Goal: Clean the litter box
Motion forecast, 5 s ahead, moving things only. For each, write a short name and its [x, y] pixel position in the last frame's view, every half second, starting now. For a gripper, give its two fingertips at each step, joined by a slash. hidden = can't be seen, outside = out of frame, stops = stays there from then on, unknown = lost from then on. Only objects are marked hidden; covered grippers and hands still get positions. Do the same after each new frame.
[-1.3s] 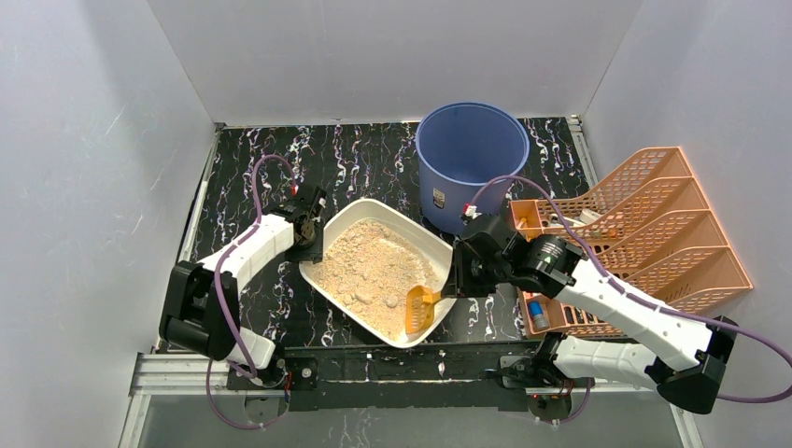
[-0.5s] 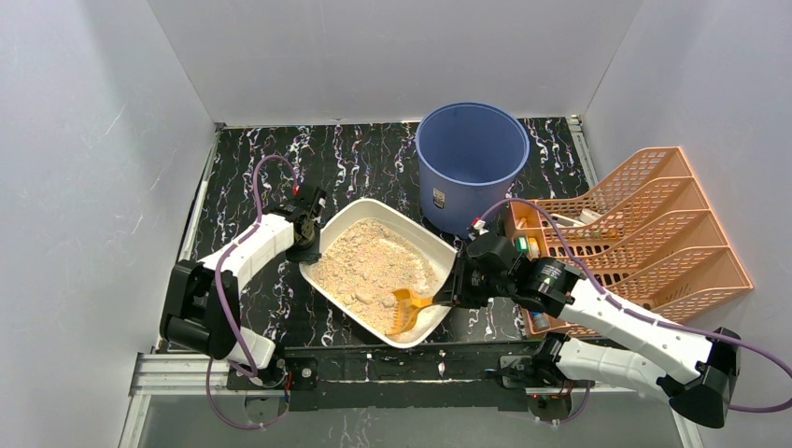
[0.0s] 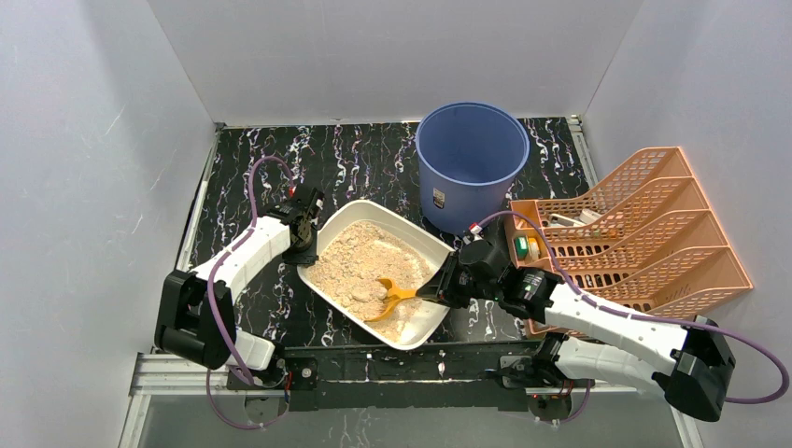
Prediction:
yellow slotted litter scoop: [401, 297] [397, 288] [393, 280] [389, 271] [395, 259] [400, 250] [402, 255] [401, 254] [395, 255] [397, 247] [400, 241]
beige litter clumps: [369, 290] [368, 280] [368, 271] [368, 261] [375, 249] [381, 240] [385, 246] [381, 245] [374, 248] [376, 240] [381, 233]
robot's left gripper: [297, 264]/[304, 265] [300, 261]/[306, 261] [299, 249]/[304, 249] [297, 247]/[302, 248] [294, 255]/[299, 256] [296, 264]/[301, 264] [290, 259]/[309, 259] [279, 223]/[316, 220] [271, 210]/[315, 206] stops
robot's right gripper: [420, 292]/[424, 295] [403, 282]/[407, 286] [397, 275]/[399, 278] [420, 277]/[421, 279] [432, 271]/[432, 273] [439, 268]/[439, 270] [441, 271]/[441, 274] [437, 270]/[437, 272] [432, 270]/[432, 272] [438, 266]/[437, 267] [440, 262]/[438, 263]

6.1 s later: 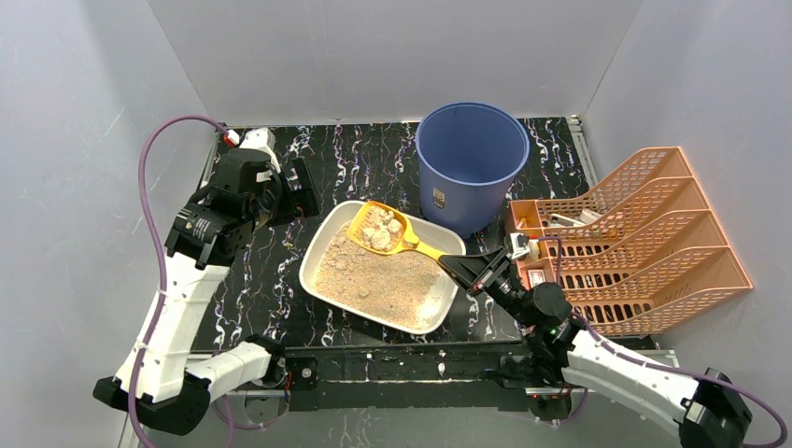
yellow slotted litter scoop: [397, 236] [400, 235] [400, 234] [398, 231] [404, 217] [414, 198] [438, 175] [482, 148] [498, 139] [485, 144] [480, 141]
beige litter clumps: [381, 229] [384, 229] [388, 228] [387, 225] [394, 211] [405, 191] [430, 168] [476, 141] [493, 132] [464, 151] hidden
robot's right gripper: [441, 255]/[440, 257] [443, 253]/[442, 256] [443, 253]/[442, 255] [441, 252]/[440, 254] [442, 252]/[441, 254] [447, 242]/[446, 244] [488, 196]/[487, 197] [515, 182]/[517, 184] [516, 175]/[522, 176] [493, 175]/[501, 174] [486, 172]/[493, 168]

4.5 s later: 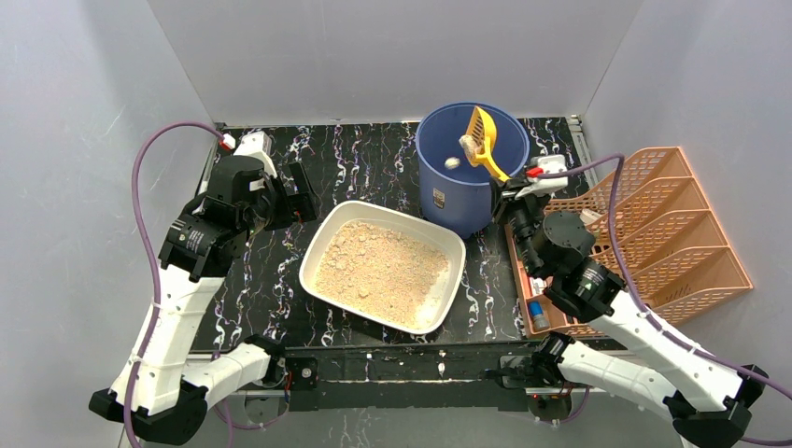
yellow slotted litter scoop: [485, 144] [480, 141] [463, 146] [436, 159] [425, 206] [424, 255] [434, 284] [428, 293] [408, 290] [384, 282] [360, 269]
robot's left gripper: [274, 206]/[318, 203] [273, 210]/[317, 207] [274, 217]/[317, 214] [281, 234]/[322, 232] [281, 249]/[320, 248] [288, 268]/[319, 267] [299, 272]/[315, 272] [305, 275]/[312, 275] stops
robot's right gripper: [493, 175]/[501, 174] [486, 173]/[493, 168] [478, 160]/[485, 154] [464, 172]/[471, 166] [451, 217]/[457, 213] [447, 254]/[452, 253] [452, 272]/[459, 271] [444, 284]/[450, 284] [419, 284]/[425, 286] [405, 279]/[409, 282] [387, 264]/[390, 268]

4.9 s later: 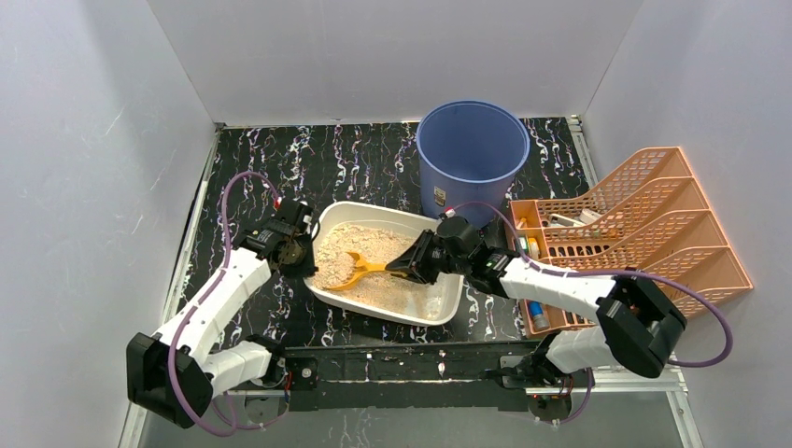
yellow slotted litter scoop: [360, 270] [363, 265] [366, 261] [366, 262] [367, 266] [381, 256] [396, 246] [400, 246] [400, 246] [403, 236] [403, 231]
cream litter tray: [385, 264] [384, 268] [383, 273] [383, 276] [384, 278] stops
beige litter clumps: [338, 270] [340, 263] [342, 256] [344, 257] [347, 261] [362, 251] [377, 240] [382, 241] [384, 241] [389, 232] [391, 229]
robot's left gripper: [305, 274]/[309, 274] [300, 258]/[304, 259] [306, 250]/[310, 251] [310, 242]/[314, 243] [307, 249]/[311, 250] [305, 257]/[308, 257] [307, 260]/[311, 260] [299, 266]/[316, 264] [284, 253]/[318, 247] [270, 229]/[313, 222] [265, 217]/[309, 211]
robot's right gripper: [389, 267]/[393, 271] [384, 259]/[387, 262] [404, 268]/[406, 269] [402, 267]/[404, 267] [406, 273]/[407, 273] [429, 266]/[430, 266] [435, 263]/[435, 265] [440, 265]/[440, 267] [442, 264]/[442, 265] [447, 258]/[446, 259] [449, 252]/[448, 253]

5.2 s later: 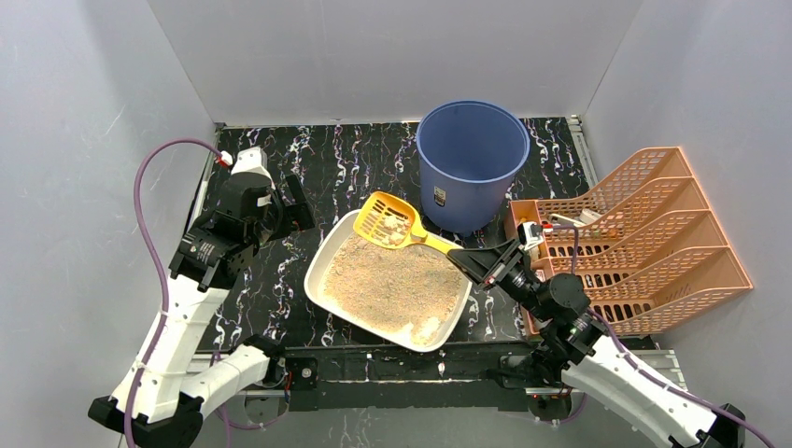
yellow slotted litter scoop: [402, 229] [406, 223] [413, 206] [464, 140] [492, 129] [490, 134] [470, 136] [455, 137] [431, 164] [431, 222] [447, 258]
beige litter clumps: [392, 228] [392, 223] [401, 204] [453, 135] [483, 129] [493, 132] hidden hidden hidden hidden hidden
robot's left gripper: [266, 217]/[310, 211] [265, 216]/[309, 212] [265, 215]/[309, 212] [266, 213]/[310, 210] [265, 212]/[309, 210] [264, 213]/[308, 211] [266, 223]/[309, 221] [273, 247]/[314, 243] [290, 250]/[328, 248] [308, 253]/[333, 253] [331, 253]/[334, 253]
robot's right gripper: [448, 250]/[447, 252] [451, 245]/[450, 247] [458, 232]/[457, 234] [500, 184]/[499, 185] [517, 167]/[522, 169] [497, 167]/[505, 164] [487, 173]/[491, 167] [484, 153]/[491, 145] [464, 185]/[470, 180] [461, 228]/[466, 225] [469, 254]/[476, 252]

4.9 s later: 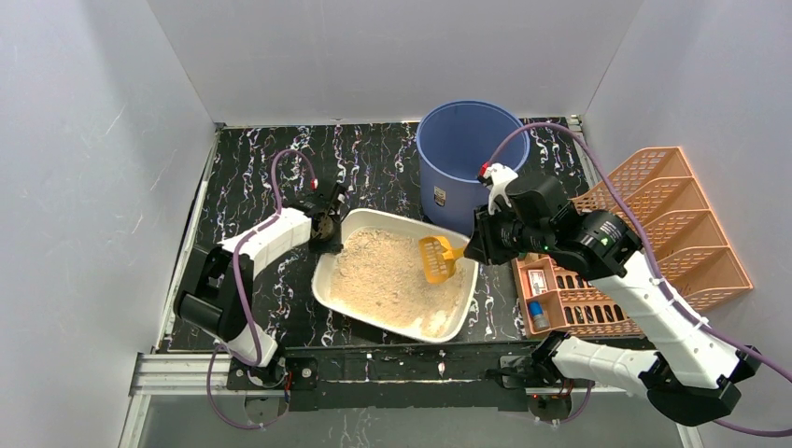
yellow slotted litter scoop: [444, 257] [453, 260] [463, 262] [464, 278] [458, 281] [451, 277] [438, 283] [420, 284] [400, 280] [382, 275] [370, 266]
cream litter tray: [395, 276] [399, 277] [403, 277] [397, 293] [389, 303] [386, 307] [382, 304] [380, 302] [380, 300] [379, 297] [371, 288]
robot's left gripper: [323, 251]/[330, 252] [327, 262]/[330, 262] [326, 277]/[329, 278] [317, 296]/[321, 296] [308, 305]/[311, 306] [306, 304]/[310, 305] [302, 297]/[306, 298] [301, 289]/[305, 290] [302, 286]/[306, 287] [304, 279]/[308, 280] [298, 268]/[302, 269]
robot's right gripper: [466, 252]/[472, 249] [477, 256]/[484, 254] [478, 253]/[485, 251] [475, 266]/[482, 265] [470, 264]/[476, 263] [463, 261]/[469, 261] [469, 274]/[474, 275] [451, 285]/[455, 286] [433, 280]/[436, 282] [411, 270]/[414, 272] [402, 258]/[405, 261]

